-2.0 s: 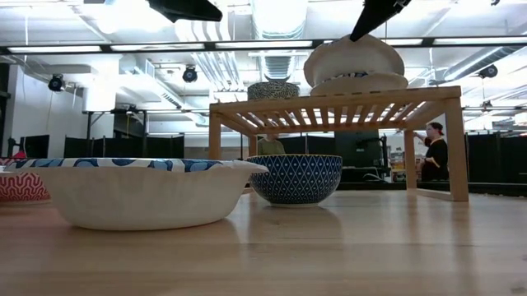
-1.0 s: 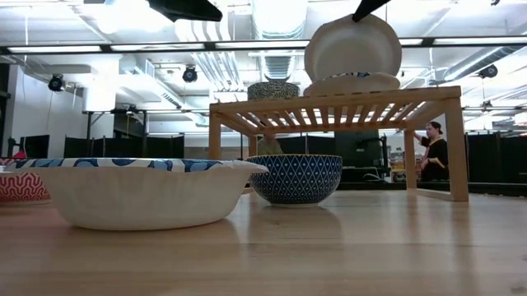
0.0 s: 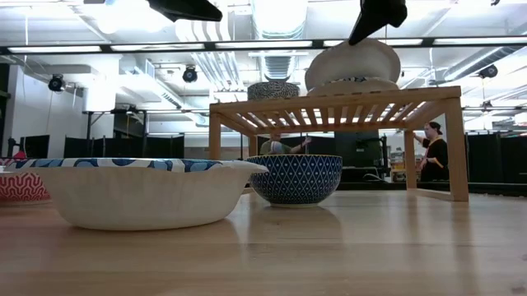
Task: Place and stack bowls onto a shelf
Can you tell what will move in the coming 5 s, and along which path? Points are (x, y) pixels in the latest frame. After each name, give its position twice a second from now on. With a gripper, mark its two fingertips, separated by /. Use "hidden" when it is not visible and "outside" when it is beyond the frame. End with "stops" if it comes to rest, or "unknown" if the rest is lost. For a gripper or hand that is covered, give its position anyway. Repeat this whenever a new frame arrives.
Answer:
white dish with blue patterned rim: (352, 69) (352, 72) (352, 73) (352, 74) (352, 75) (352, 80) (352, 86) stops
robot's left gripper: (221, 17)/(220, 15) (221, 17)/(220, 16) (221, 18)/(220, 16) (221, 18)/(220, 17) (220, 20)/(219, 19) (221, 19)/(220, 18) (221, 19)/(220, 17) (215, 45)/(214, 43) (226, 37)/(225, 34) (255, 78)/(254, 76) (284, 114)/(285, 110)
robot's right gripper: (355, 43)/(356, 41) (356, 43)/(358, 41) (366, 55)/(367, 53) (365, 36)/(367, 36) (352, 35)/(353, 36) (362, 54)/(362, 54) (362, 33)/(362, 33) (369, 22)/(369, 22) (379, 17)/(379, 17) outside outside

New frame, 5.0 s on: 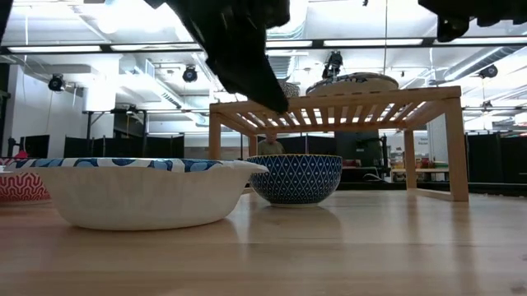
navy diamond-patterned bowl: (295, 180) (295, 180) (290, 180) (298, 149) (309, 68) (298, 17) (282, 37) (268, 69) (272, 67) (270, 84) (271, 83)
robot's left gripper: (284, 114)/(285, 110) (291, 151)/(290, 152) (292, 173)/(292, 174) (302, 141)/(302, 141) (304, 56)/(304, 56) outside (276, 28)/(276, 28) (268, 58)/(268, 58) (272, 57)/(272, 57) (269, 74)/(269, 74) (268, 76)/(267, 74)

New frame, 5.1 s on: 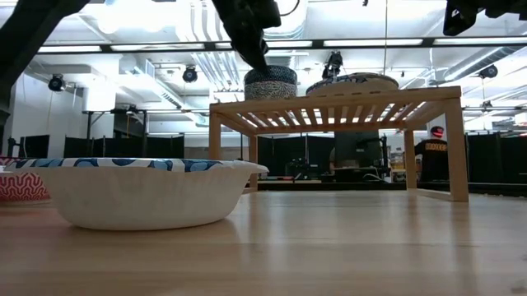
white dish with blue patterned rim: (138, 192) (138, 192) (138, 192) (138, 192) (138, 192) (183, 168) (249, 128) (273, 99) (284, 88) (291, 76) (304, 51)
robot's left gripper: (268, 75)/(266, 73) (234, 46)/(232, 39) (203, 43)/(197, 31) (180, 140)/(175, 131) (163, 184)/(159, 179) (184, 165)/(184, 164) (239, 101)/(239, 101) (253, 78)/(253, 78) (258, 62)/(258, 62) (262, 53)/(262, 52) (250, 17)/(251, 13)
robot's right gripper: outside outside outside outside outside outside (375, 1)/(375, 2) (331, 9)/(334, 21) (303, 32)/(308, 39) (305, 47)/(305, 47) (309, 30)/(309, 30)

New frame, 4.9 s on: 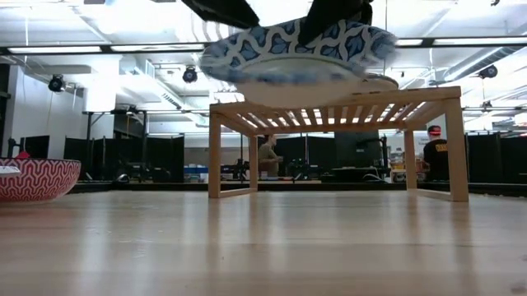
white dish with blue patterned rim: (298, 62) (327, 3) (339, 50) (347, 79) (352, 83) stops
red patterned bowl: (26, 180) (26, 180) (26, 180) (26, 180) (26, 180) (26, 180) (26, 180) (26, 180) (46, 163) (67, 146) (112, 98)
robot's left gripper: (258, 28)/(257, 23) (230, 4)/outside (208, 29)/(213, 27) (201, 31)/(204, 28) (202, 34)/(206, 32) (175, 71)/(179, 64) (105, 129)/(108, 126) (71, 139)/(74, 140) (44, 179)/(49, 181) (63, 175)/(64, 176) (120, 90)/(120, 90)
robot's right gripper: (307, 37)/(307, 37) (342, 3)/(342, 3) (369, 51)/(369, 51) (360, 71)/(364, 73) (371, 63)/(381, 67) (375, 40)/(379, 48) (375, 17)/(374, 30) (374, 20)/(373, 32) (374, 25)/(373, 37) (373, 26)/(372, 39) (374, 31)/(373, 42)

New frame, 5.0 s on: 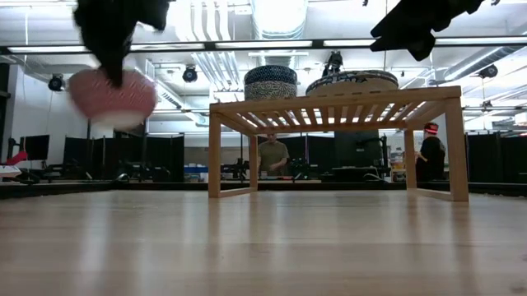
red patterned bowl: (112, 98) (187, 46) (232, 39) (249, 41) (260, 58) (265, 69) stops
robot's left gripper: (120, 90)/(120, 90) (194, 36)/(194, 36) (220, 37)/(220, 37) (238, 36)/(238, 36) (251, 57)/(251, 57) (256, 65)/(255, 65) (261, 63)/(259, 63) (259, 55)/(258, 53) outside (216, 13)/(214, 6) (186, 68)/(183, 62)
robot's right gripper: (374, 31)/(373, 42) (374, 31)/(373, 42) (374, 31)/(373, 43) (374, 32)/(373, 43) (374, 32)/(373, 43) (374, 32)/(373, 43) (374, 32)/(373, 43) (375, 34)/(373, 45) (373, 39)/(372, 49) (371, 15)/(368, 29) outside

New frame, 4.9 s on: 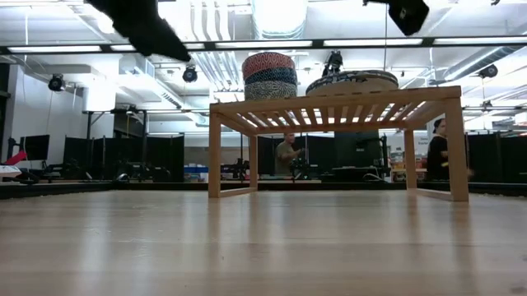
robot's left gripper: (190, 59)/(187, 53) (176, 98)/(174, 92) (122, 115)/(119, 104) (119, 114)/(116, 102) (138, 113)/(137, 104) (151, 102)/(150, 96) (164, 74)/(161, 67) (177, 50)/(173, 45) (177, 51)/(174, 46) (177, 54)/(174, 50) (183, 33)/(185, 35)
robot's right gripper: outside outside outside outside/(296, 4) (305, 4)/(304, 17) outside outside outside outside outside outside

